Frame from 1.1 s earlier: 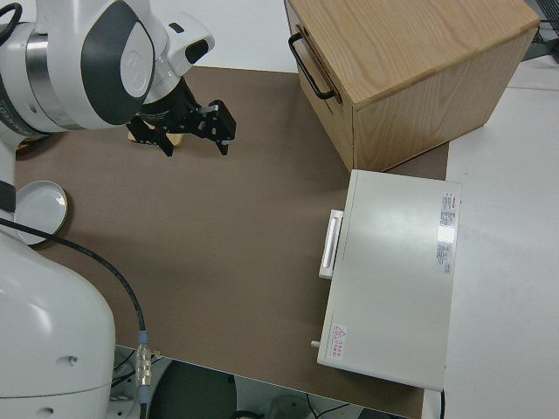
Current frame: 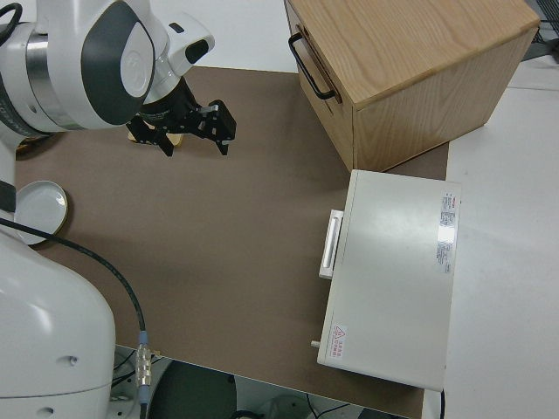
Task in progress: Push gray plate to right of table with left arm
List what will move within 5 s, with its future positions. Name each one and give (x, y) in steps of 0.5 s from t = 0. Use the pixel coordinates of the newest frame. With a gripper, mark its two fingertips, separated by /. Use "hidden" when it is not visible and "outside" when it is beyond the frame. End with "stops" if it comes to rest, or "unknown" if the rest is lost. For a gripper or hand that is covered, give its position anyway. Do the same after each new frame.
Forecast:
gray round plate: (38, 213) (38, 213) (38, 213) (38, 213) (38, 213) (39, 213) (39, 213) (41, 213) (47, 212) (63, 213) (91, 216)
left black gripper: outside outside outside outside outside (21, 213)/(9, 221) (19, 213)/(13, 218) (19, 213)/(17, 217) (26, 214)/(23, 217) (41, 218)/(38, 220) (67, 224)/(65, 227)

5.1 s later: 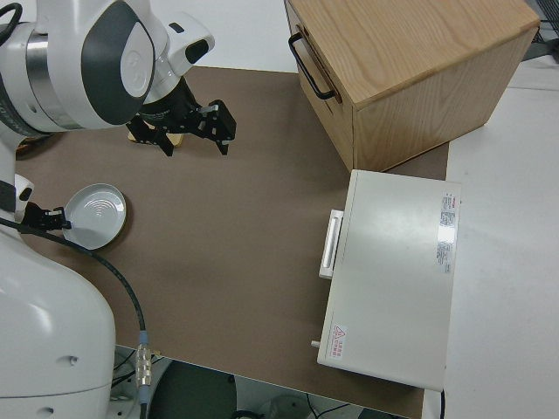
gray round plate: (94, 216) (122, 219) (145, 220) (159, 220) (166, 219) stops
left black gripper: (71, 225)/(68, 228) (98, 230)/(95, 233) (122, 233)/(119, 236) (136, 233)/(134, 236) (145, 232)/(143, 234) (134, 223)/(126, 225) (100, 206)/(78, 208) (66, 189)/(31, 191) outside outside outside

